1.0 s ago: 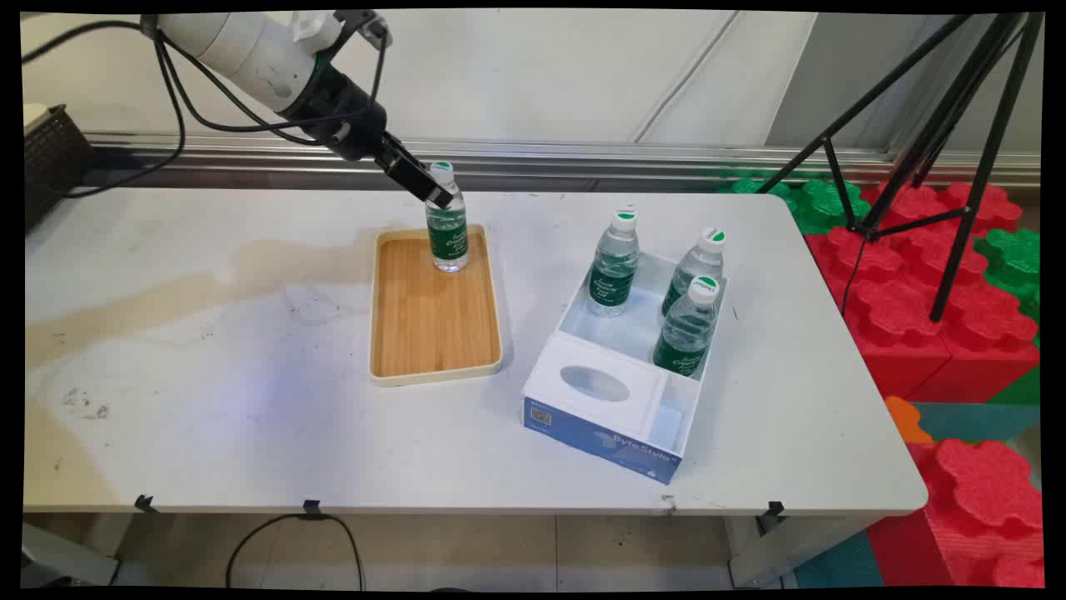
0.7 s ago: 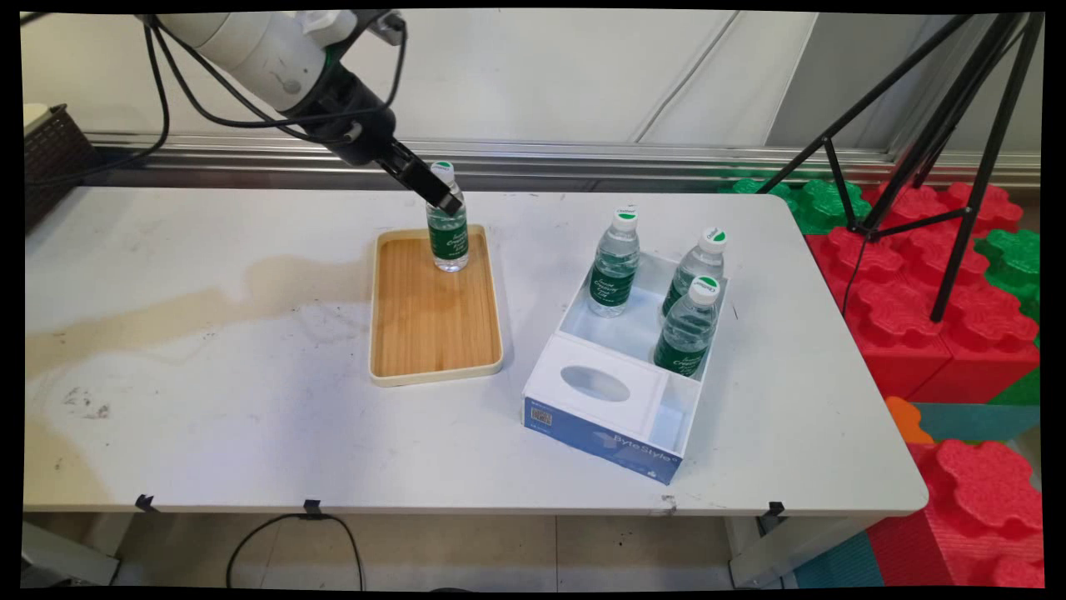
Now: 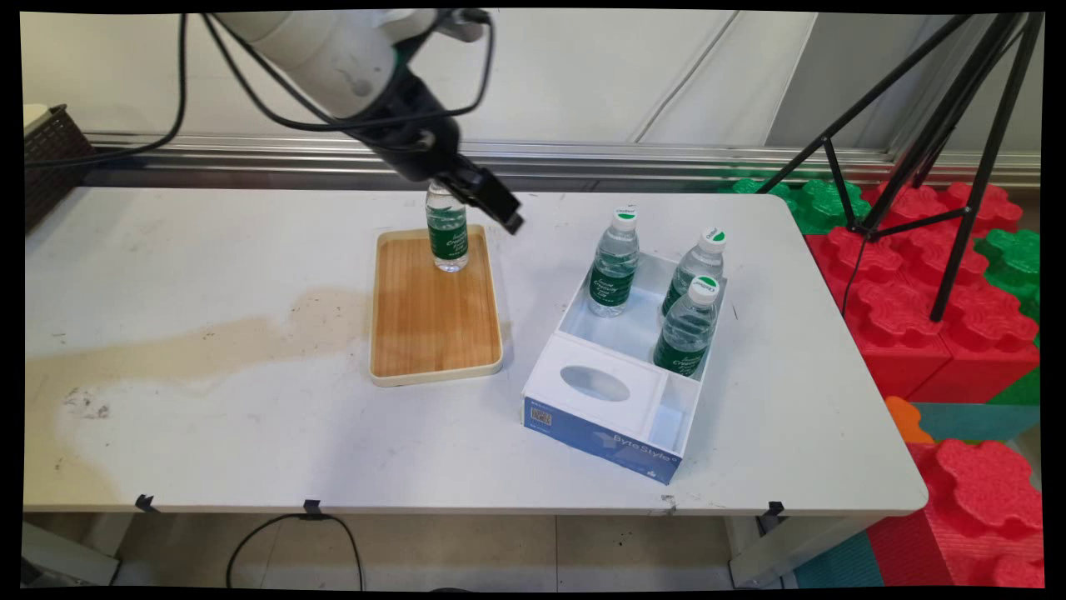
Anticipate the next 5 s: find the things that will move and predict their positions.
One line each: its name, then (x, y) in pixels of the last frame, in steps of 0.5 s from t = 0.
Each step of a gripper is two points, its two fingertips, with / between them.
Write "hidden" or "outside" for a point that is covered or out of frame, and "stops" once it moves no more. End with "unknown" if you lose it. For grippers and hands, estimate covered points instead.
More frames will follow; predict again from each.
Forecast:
clear water bottle with green label: (615, 263) (615, 263) (615, 263) (615, 263) (615, 263) (615, 263) (618, 262) (620, 254) (618, 232) (615, 204) (596, 191)
black robot gripper: (513, 228)/(516, 210) (560, 245)/(565, 227) (586, 272)/(595, 255) (611, 281)/(617, 261) (626, 288)/(632, 263) (638, 290)/(640, 263) (640, 286)/(641, 262) (639, 277)/(640, 257) (640, 255)/(641, 235) (640, 222)/(640, 202) (621, 206)/(622, 186)

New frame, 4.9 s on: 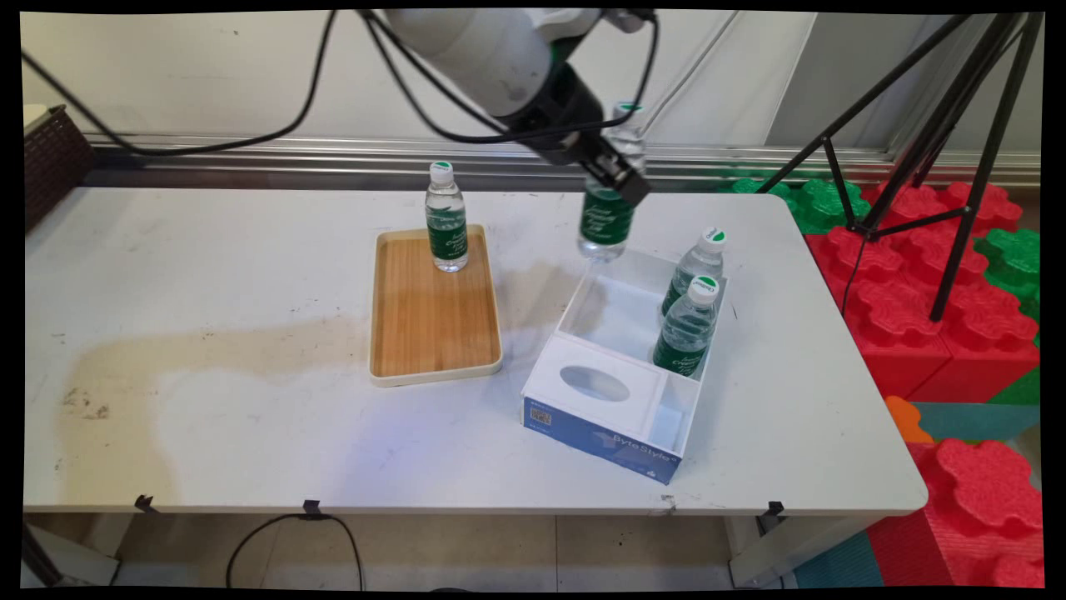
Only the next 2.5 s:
clear water bottle with green label: (613, 183) (548, 211) (483, 238) (462, 260) (460, 282) (468, 292)
black robot gripper: (640, 198)/(640, 178) (569, 228)/(572, 208) (498, 258)/(505, 238) (474, 280)/(482, 260) (471, 302)/(479, 281) (480, 312)/(486, 287)

